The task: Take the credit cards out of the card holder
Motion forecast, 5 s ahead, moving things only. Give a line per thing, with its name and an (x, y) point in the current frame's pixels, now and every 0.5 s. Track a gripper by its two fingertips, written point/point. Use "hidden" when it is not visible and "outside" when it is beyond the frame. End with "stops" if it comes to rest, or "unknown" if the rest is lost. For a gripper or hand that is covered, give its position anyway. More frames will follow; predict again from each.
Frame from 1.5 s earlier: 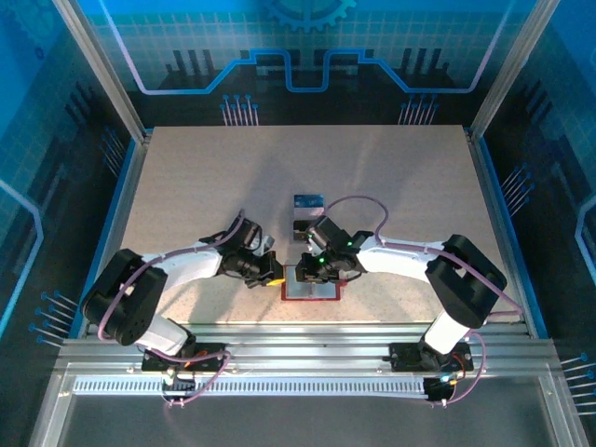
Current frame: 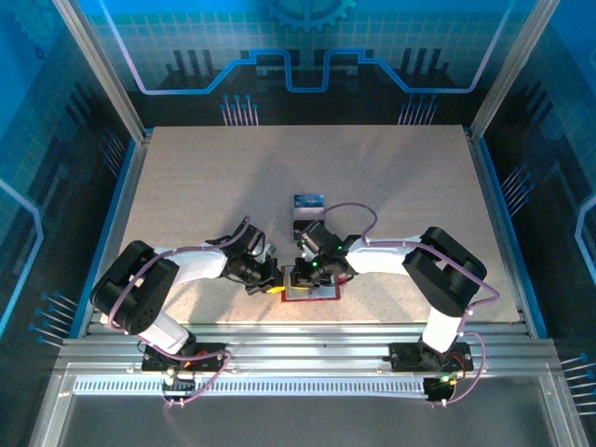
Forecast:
robot's left gripper: (284, 288)/(284, 288) (284, 288)/(284, 288) (289, 286)/(290, 286) (289, 289)/(289, 289) (289, 289)/(289, 289) (289, 289)/(289, 289) (289, 289)/(289, 289) (289, 289)/(289, 289) (288, 288)/(288, 288) (294, 282)/(294, 282) (297, 286)/(297, 286)
robot's right gripper: (293, 285)/(295, 286) (297, 286)/(299, 286) (299, 287)/(301, 287) (298, 287)/(303, 288) (298, 286)/(309, 286) (297, 288)/(316, 286) (301, 287)/(319, 285) (308, 285)/(326, 283) (320, 281)/(337, 280) (327, 276)/(336, 275) (314, 278)/(315, 279)

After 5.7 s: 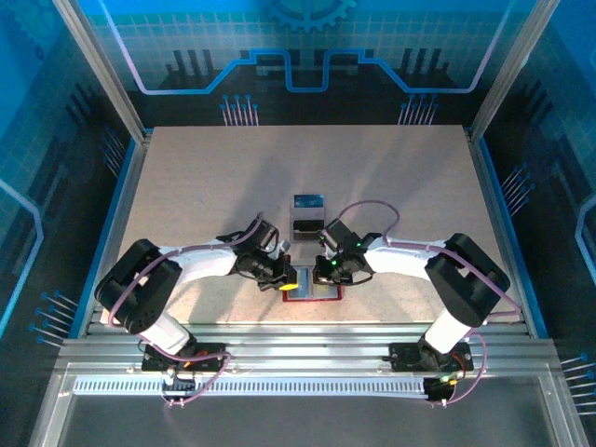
robot's right gripper: (316, 282)/(318, 282) (310, 278)/(312, 279) (308, 279)/(310, 280) stops

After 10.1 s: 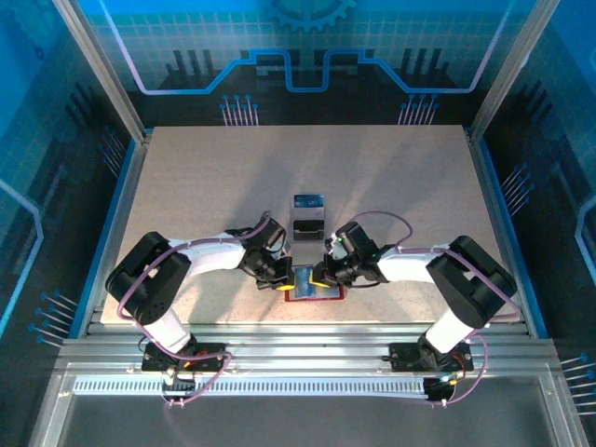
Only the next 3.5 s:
blue credit card: (305, 282) (323, 261) (314, 206) (309, 196) stops
robot's left gripper: (292, 287)/(292, 287) (290, 287)/(292, 286) (275, 273)/(287, 270) (250, 278)/(262, 273) (233, 278)/(260, 267) (200, 232)/(232, 225) (191, 213)/(223, 211) (195, 206)/(226, 206)
robot's right gripper: (312, 280)/(313, 281) (330, 259)/(330, 259) (320, 205)/(320, 205) (311, 192)/(311, 192) (315, 203)/(318, 187) (381, 215)/(410, 202) (392, 212)/(423, 207) (382, 212)/(412, 206)

